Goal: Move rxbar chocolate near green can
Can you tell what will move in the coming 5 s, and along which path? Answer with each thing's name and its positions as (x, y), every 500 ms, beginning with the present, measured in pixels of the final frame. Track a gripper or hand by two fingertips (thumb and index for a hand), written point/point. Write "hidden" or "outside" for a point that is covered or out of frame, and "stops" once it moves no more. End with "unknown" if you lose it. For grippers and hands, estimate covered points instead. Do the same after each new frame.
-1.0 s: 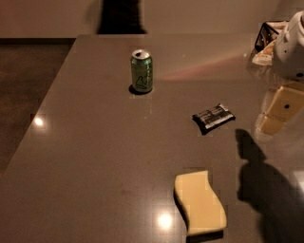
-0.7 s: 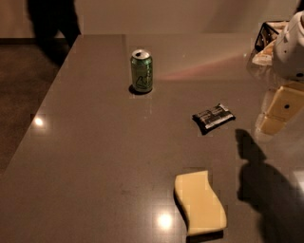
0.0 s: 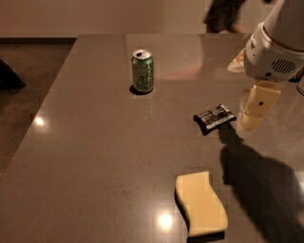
black chocolate rxbar: (214, 119) (214, 119) (214, 119) (214, 119) (214, 119) (214, 115) (206, 109) (193, 101) (176, 94) (171, 95) (168, 98)
robot gripper: (242, 135)/(229, 69) (230, 140)/(212, 80) (218, 144)/(195, 92) (217, 140)/(193, 96) (215, 131)/(196, 99) (213, 124)/(201, 105) (203, 116)/(194, 102) (189, 108)/(181, 95) (172, 100)/(166, 87) (166, 101)/(161, 88) (163, 103)/(158, 91)
human hand on the right: outside outside outside outside outside outside outside (125, 1)/(131, 7) (3, 31)/(9, 37) outside outside

